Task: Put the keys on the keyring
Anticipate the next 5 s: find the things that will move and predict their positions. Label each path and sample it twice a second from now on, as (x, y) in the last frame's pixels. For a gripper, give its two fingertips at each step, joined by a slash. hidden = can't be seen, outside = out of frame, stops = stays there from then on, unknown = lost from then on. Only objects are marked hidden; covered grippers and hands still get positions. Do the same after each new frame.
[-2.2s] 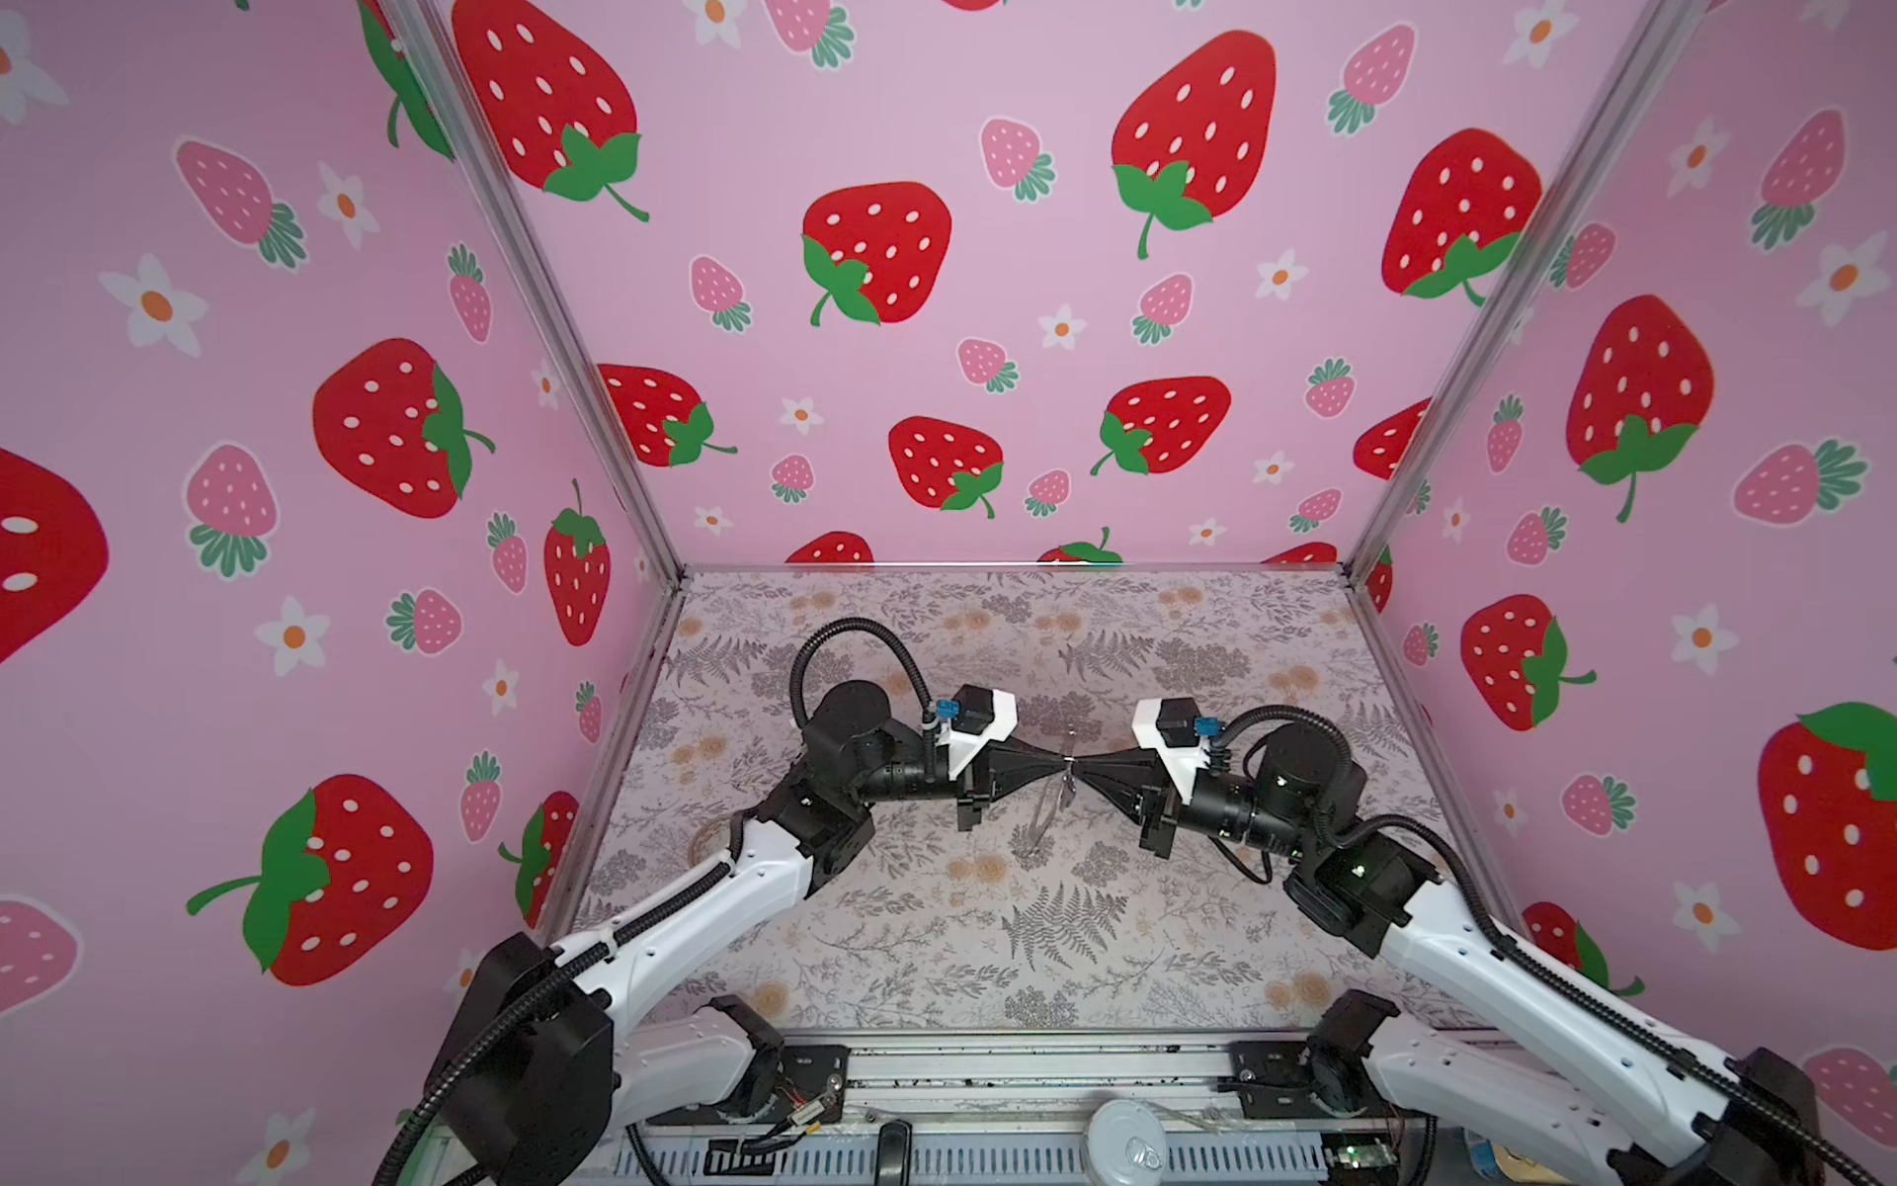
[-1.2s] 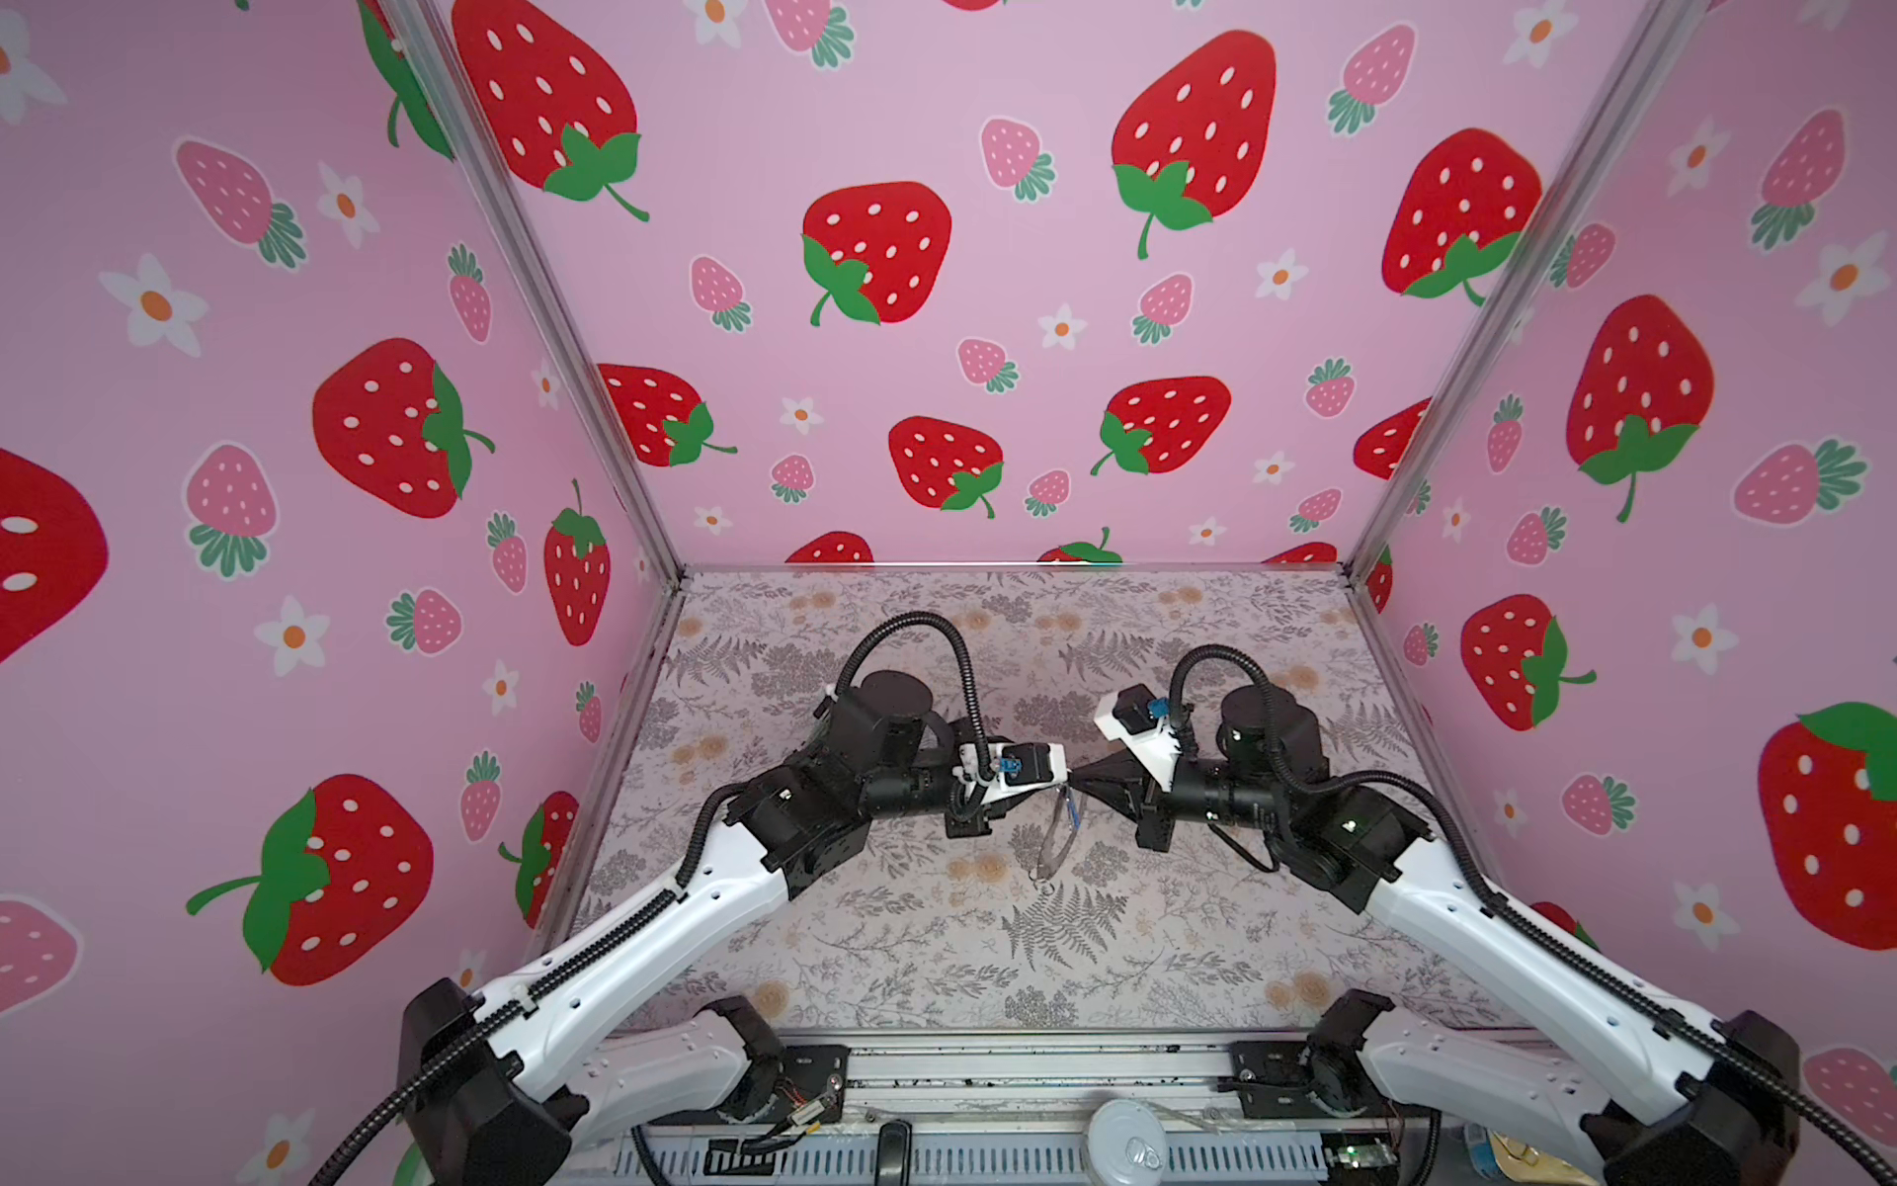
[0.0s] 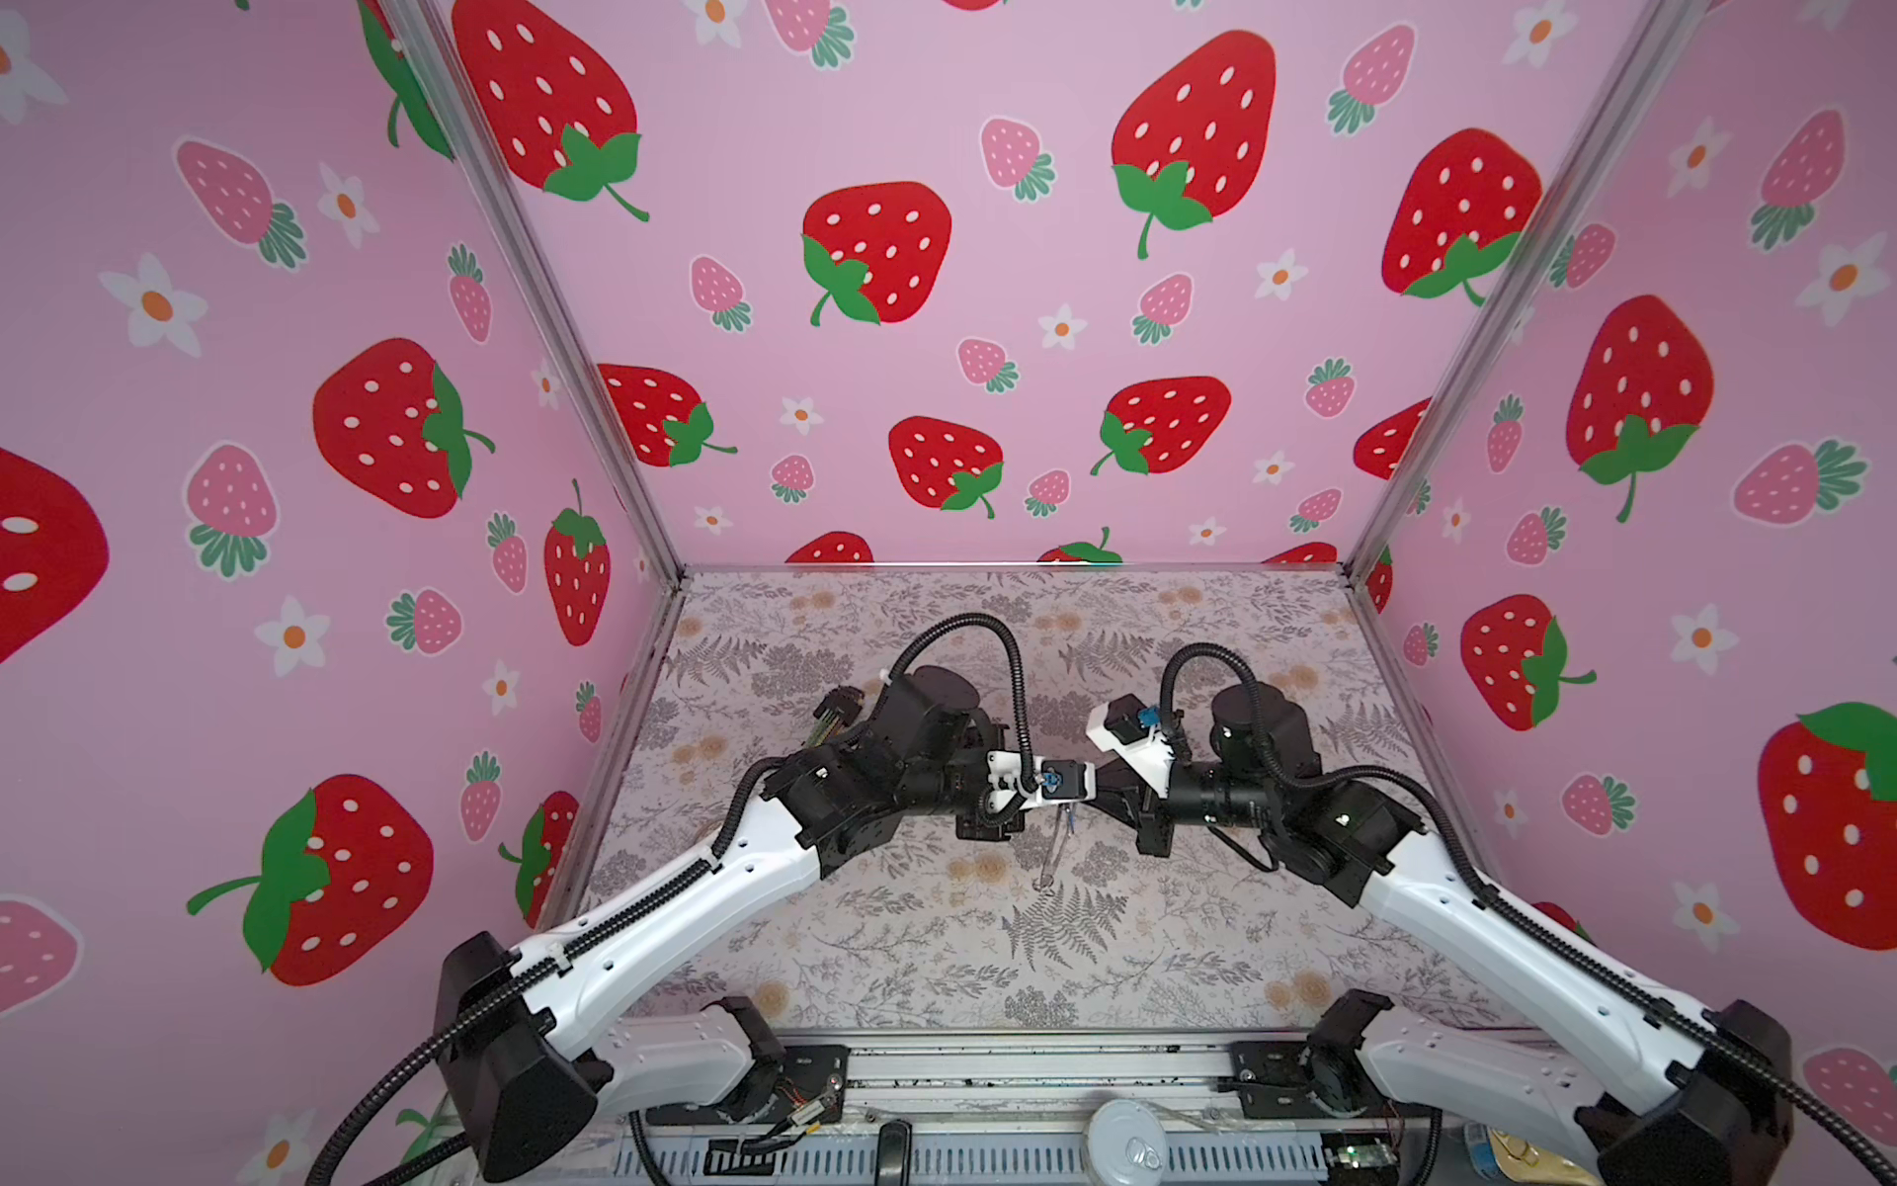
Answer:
large flat metal keyring: (1058, 815) (1052, 811) (1048, 809) (1049, 813) (1057, 815) (1064, 806) (1062, 797) (1061, 788) stops
key with blue tag: (1067, 815) (1067, 815) (1069, 815) (1068, 817) (1064, 818) hidden hidden (1082, 768) (1084, 765) (1086, 756) (1087, 745)
robot's left gripper: (1060, 776)/(1060, 785) (1063, 781)/(1063, 782) (1065, 784)/(1065, 790) (1066, 786)/(1065, 792) (1066, 787)/(1066, 788) (1055, 778)/(1055, 779) (1064, 758)/(1064, 758) (1069, 748)/(1070, 748) (1072, 735)/(1072, 736) stops
robot's right gripper: (1066, 786)/(1066, 786) (1066, 788)/(1066, 788) (1069, 792)/(1069, 792) (1069, 793)/(1069, 792) (1071, 793)/(1071, 792) (1086, 790)/(1097, 768) (1077, 790)/(1091, 763) stops

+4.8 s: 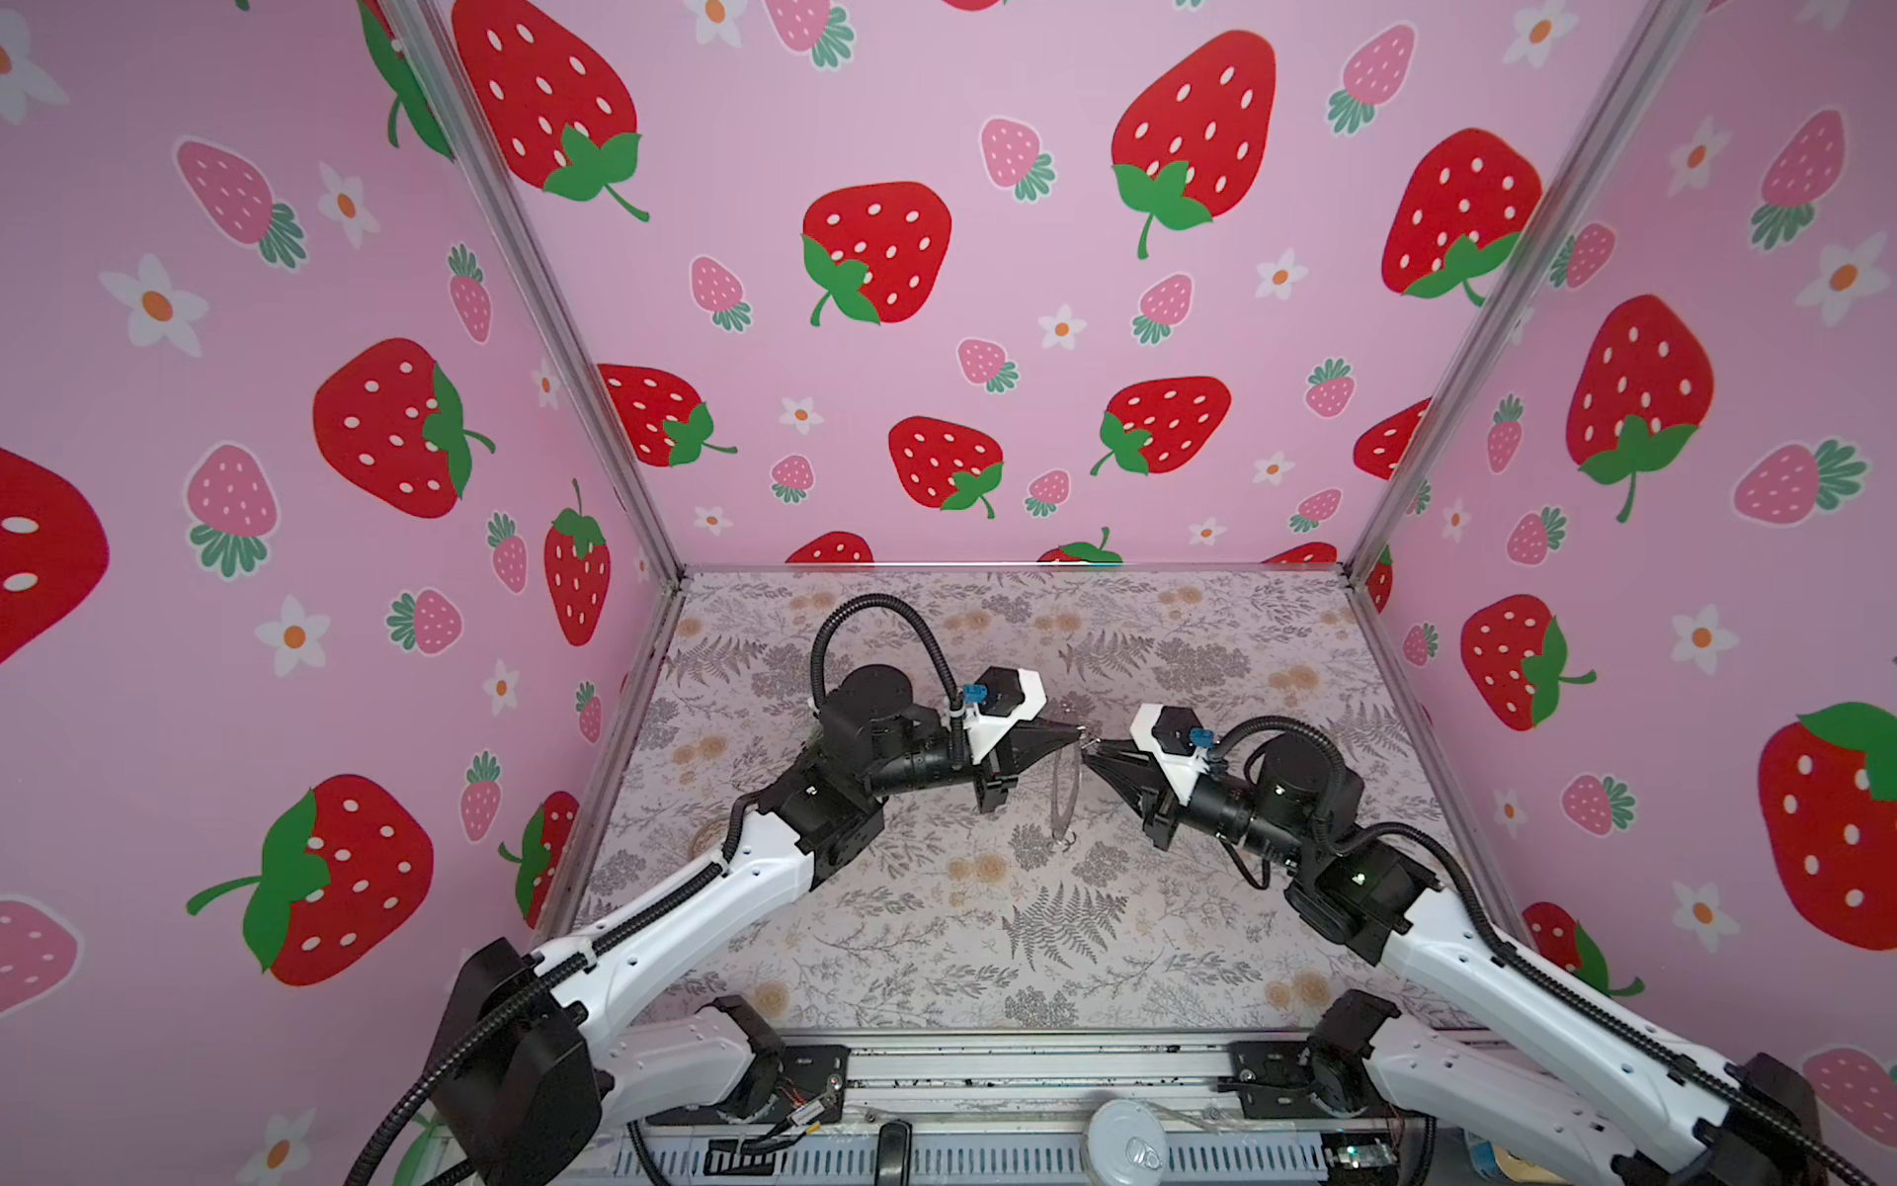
key with blue tag: (1088, 747) (1085, 741) (1091, 738) (1097, 732) hidden hidden hidden hidden (1085, 792) (1080, 801) (1081, 808)
robot's left gripper: (1076, 734)/(1076, 735) (1079, 725)/(1079, 725) (1086, 724)/(1086, 724) (1083, 720)/(1083, 721) (1083, 741)/(1083, 741) (1085, 760)/(1085, 761) (1086, 768)/(1086, 769) (1084, 766)/(1085, 773) stops
robot's right gripper: (1087, 755)/(1093, 745) (1087, 751)/(1088, 750) (1076, 743)/(1076, 742) (1078, 754)/(1092, 735) (1123, 778)/(1138, 754) (1107, 777)/(1114, 763) (1102, 768)/(1106, 758) (1102, 767)/(1102, 767) (1094, 761)/(1094, 761) (1087, 768)/(1087, 767) (1084, 773)/(1084, 772)

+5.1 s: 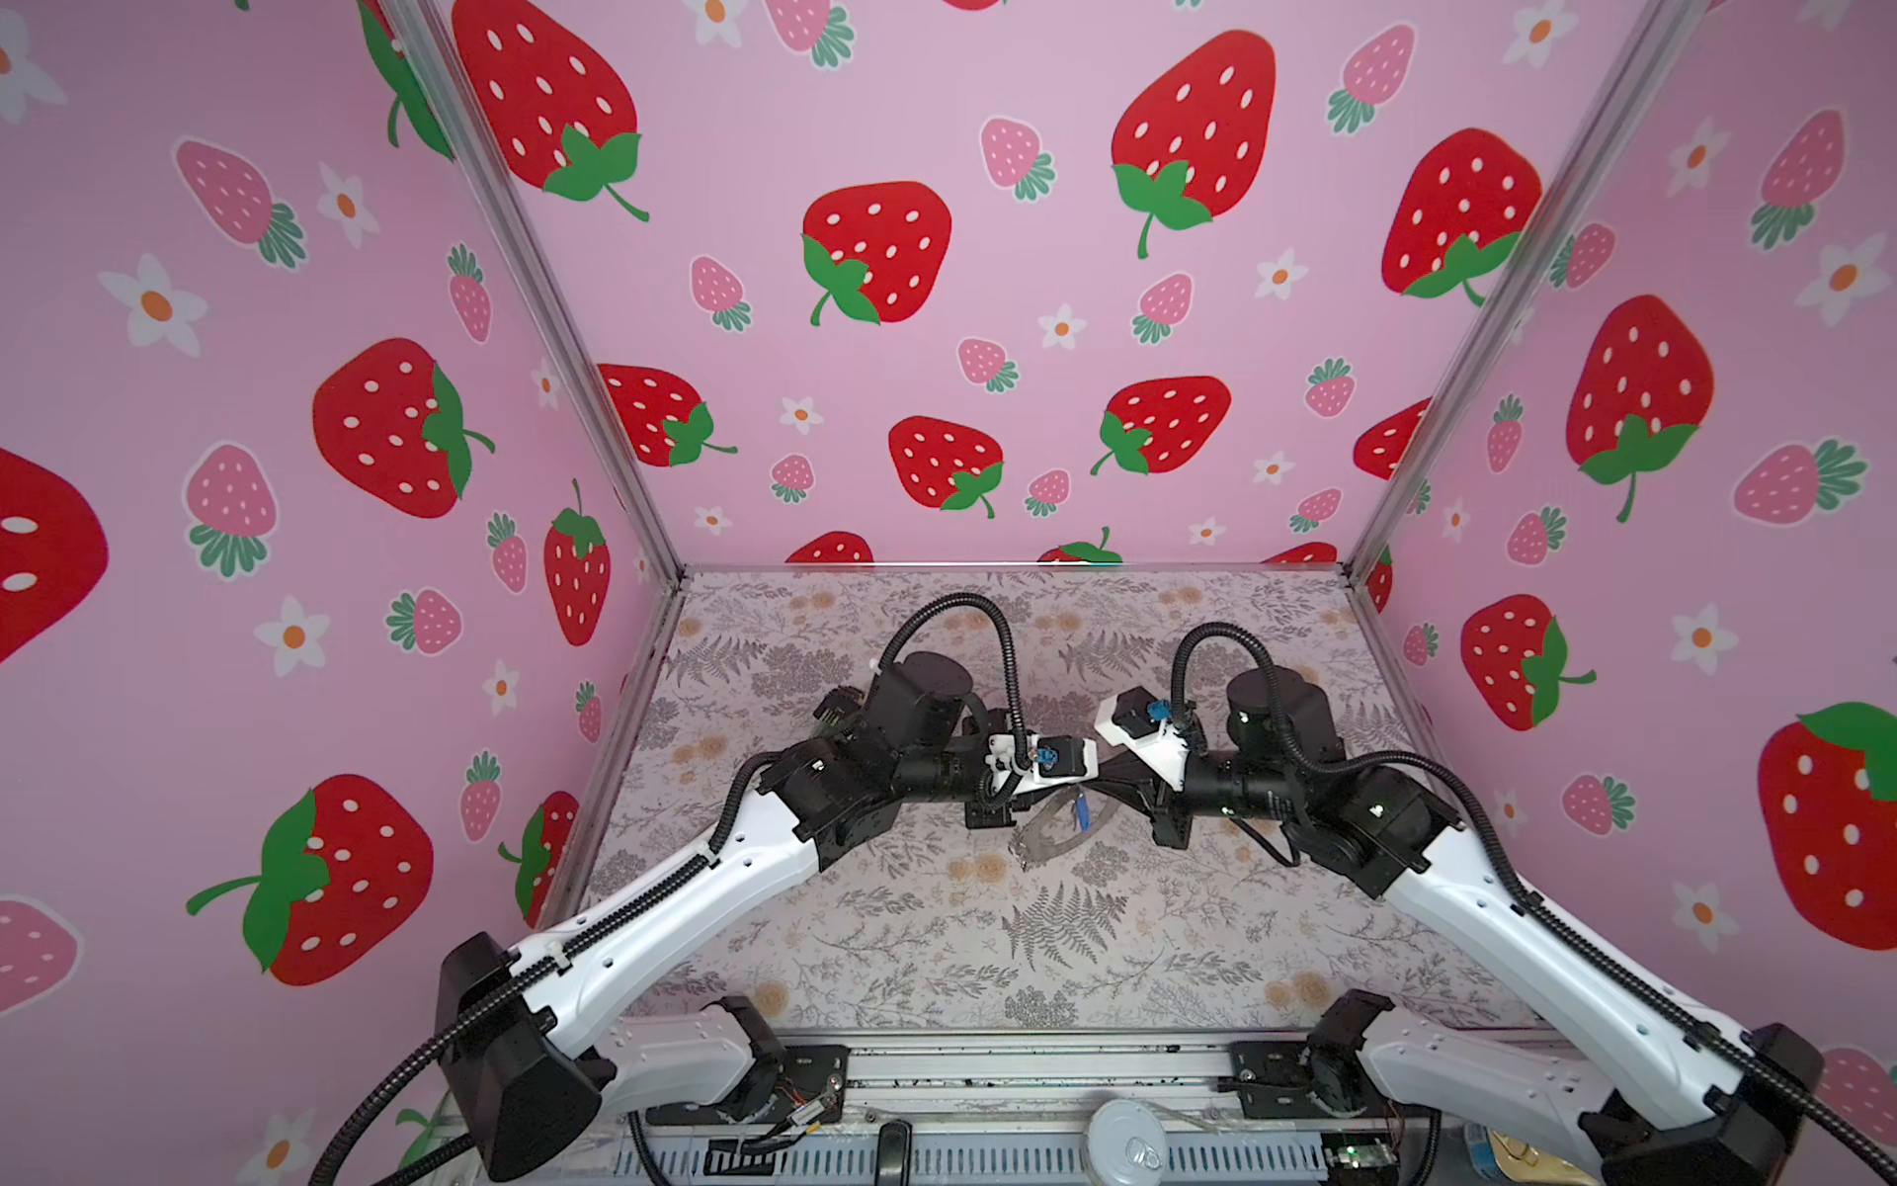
large flat metal keyring: (1061, 804) (1063, 798) (1064, 792) (1064, 789) (1084, 769) (1082, 773) (1065, 763) (1071, 768) (1070, 781) (1065, 786) (1091, 793)
robot's left gripper: (1072, 758)/(1073, 779) (1075, 760)/(1076, 777) (1079, 770)/(1079, 771) (1071, 751)/(1071, 752) (1078, 730)/(1078, 730) (1080, 725)/(1080, 726) (1086, 722)/(1086, 722) (1091, 725)/(1091, 725) (1093, 730)/(1093, 730) (1096, 737)/(1096, 738) (1092, 754)/(1092, 754)
robot's right gripper: (1083, 773)/(1083, 773) (1082, 775)/(1082, 775) (1084, 777)/(1087, 769) (1102, 780)/(1116, 751) (1096, 773)/(1112, 741) (1118, 751)/(1139, 721) (1089, 764)/(1106, 733) (1098, 739)/(1102, 732) (1093, 742)/(1094, 741) stops

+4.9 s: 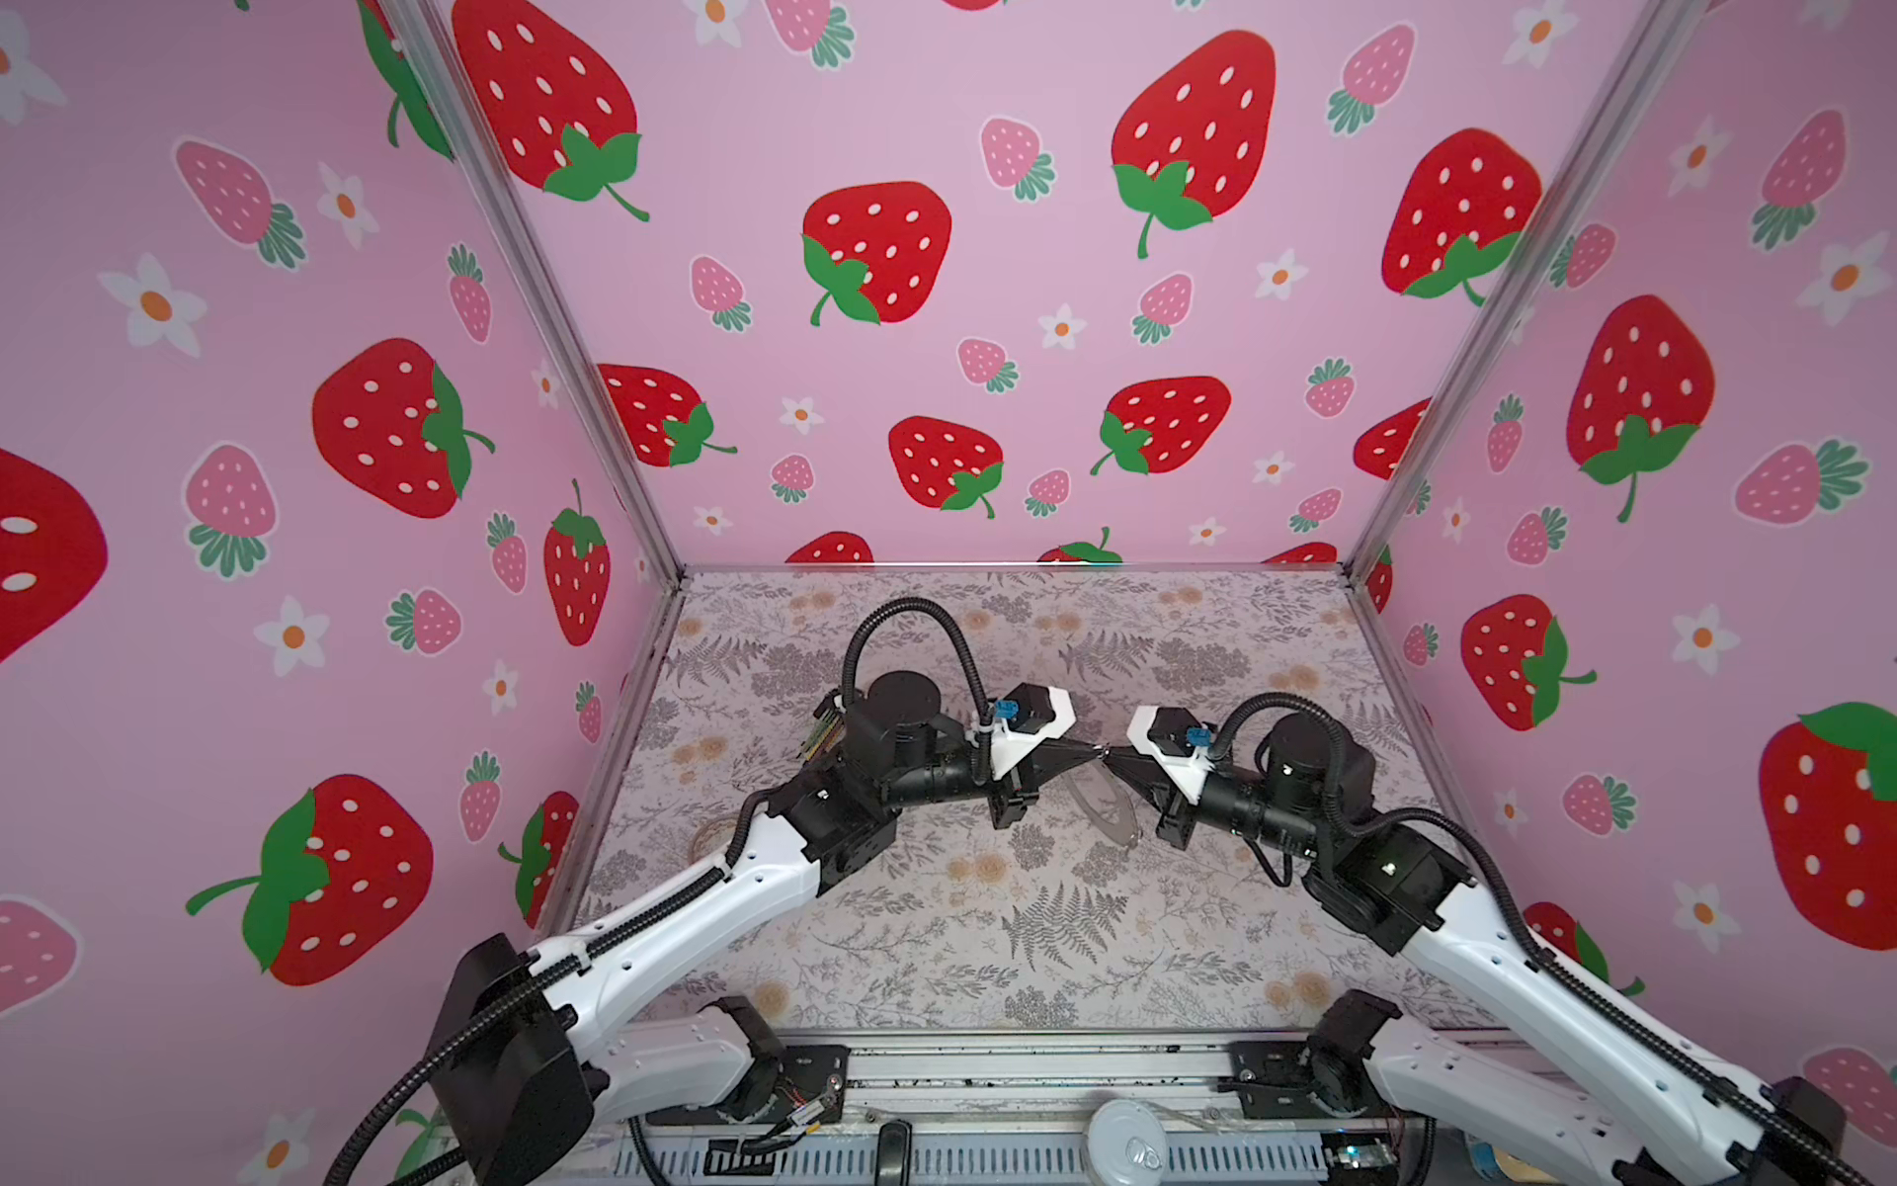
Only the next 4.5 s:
large flat metal keyring: (1094, 789) (1079, 809) (1072, 798) (1069, 798) (1047, 811) (972, 777) (974, 791) (984, 798) (996, 803) (1005, 806)
robot's left gripper: (1093, 753)/(1093, 753) (1084, 759)/(1084, 759) (1075, 755)/(1075, 755) (1073, 758)/(1073, 758) (1027, 726)/(1036, 749) (892, 702)/(920, 723) (892, 709)/(920, 729) (893, 714)/(921, 733) (875, 713)/(905, 730) (796, 732)/(829, 737)
robot's right gripper: (1098, 754)/(1099, 752) (1092, 768)/(1093, 766) (1087, 777)/(1087, 775) (1096, 771)/(1096, 769) (1068, 776)/(1068, 774) (980, 740)/(981, 739) (1026, 783)/(1027, 782) (1073, 810)/(1073, 809) (1096, 801)/(1130, 771) (1208, 758)/(1276, 745)

